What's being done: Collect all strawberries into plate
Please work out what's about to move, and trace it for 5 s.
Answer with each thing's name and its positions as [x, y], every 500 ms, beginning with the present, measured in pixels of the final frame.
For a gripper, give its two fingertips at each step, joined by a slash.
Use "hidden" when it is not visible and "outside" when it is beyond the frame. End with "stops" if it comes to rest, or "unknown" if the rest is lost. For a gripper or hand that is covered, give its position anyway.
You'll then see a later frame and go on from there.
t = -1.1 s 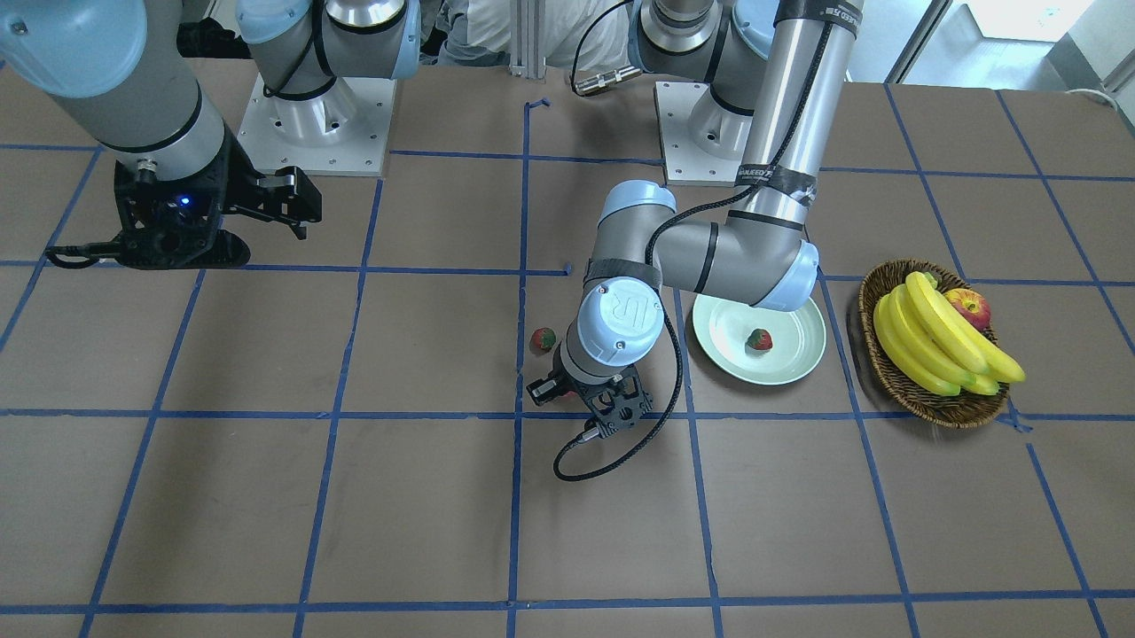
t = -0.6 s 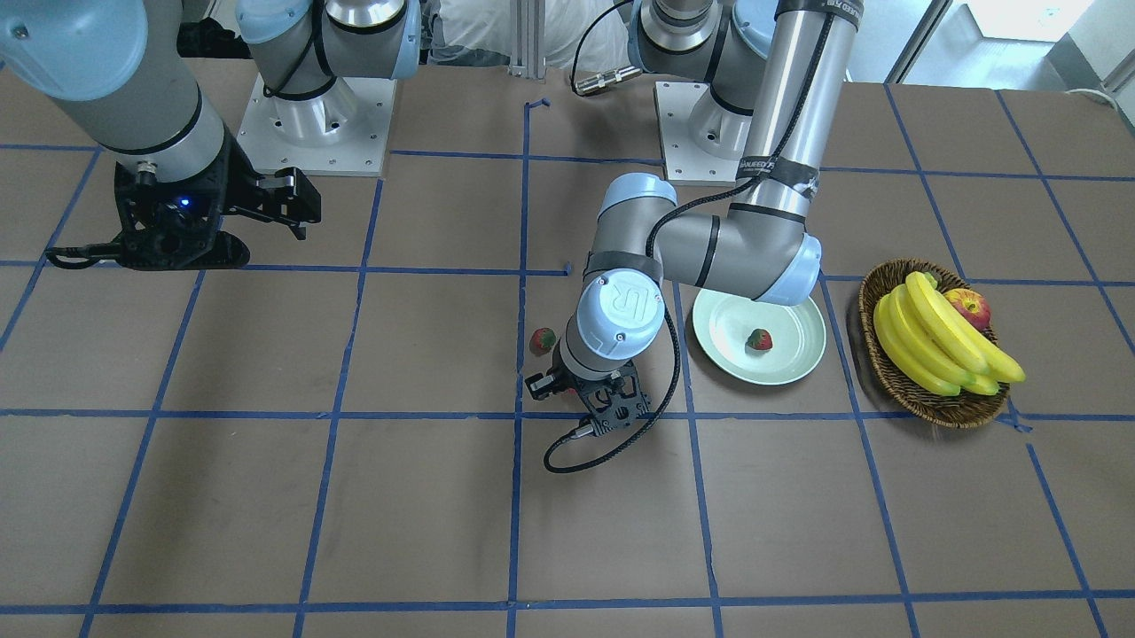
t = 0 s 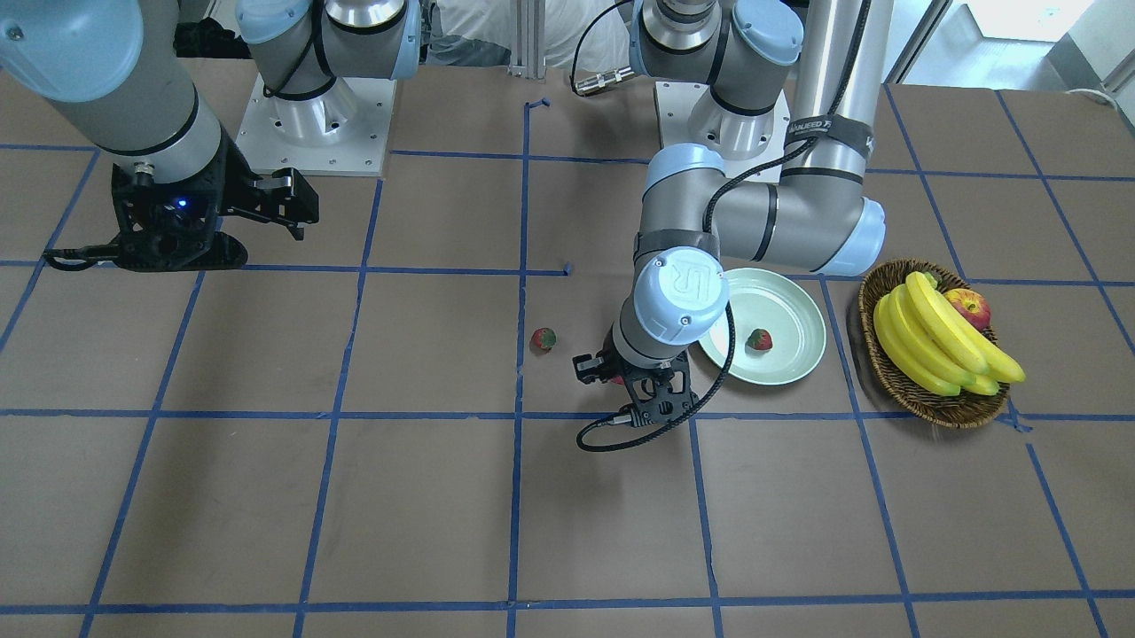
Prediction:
red strawberry: [619, 376] hidden hidden hidden hidden hidden [729, 340] stops
robot's left gripper: [624, 370]/[602, 376] [703, 351]/[679, 351] [745, 333]/[722, 331] [755, 329]/[716, 324] [746, 343]/[685, 337] [670, 334]/[610, 336] [592, 324]/[536, 332] [561, 325]/[513, 336] [563, 330]/[520, 339] [558, 331]/[526, 338] [558, 335]/[538, 338]

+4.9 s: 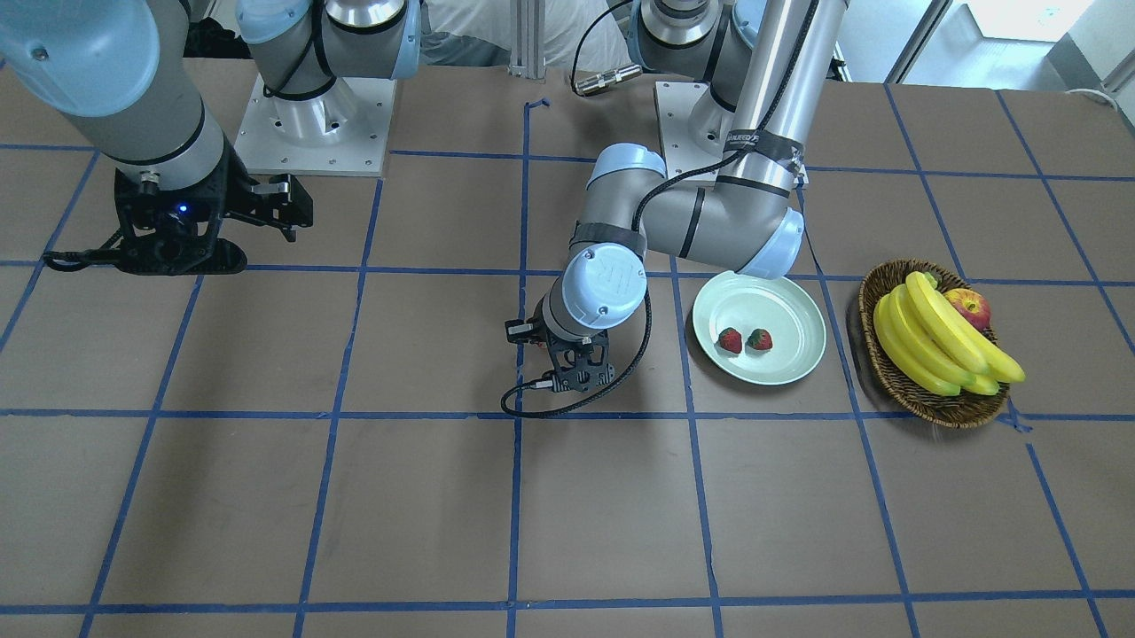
robot's left gripper: [554, 334]/[534, 337] [602, 340]/[581, 342] [699, 323]/[678, 321] [750, 313]/[730, 307] [766, 311]/[721, 300] [785, 323]/[720, 309] [777, 326]/[703, 326] [752, 270]/[674, 265] [758, 227]/[678, 218] [784, 209]/[703, 205] [770, 222]/[689, 217]

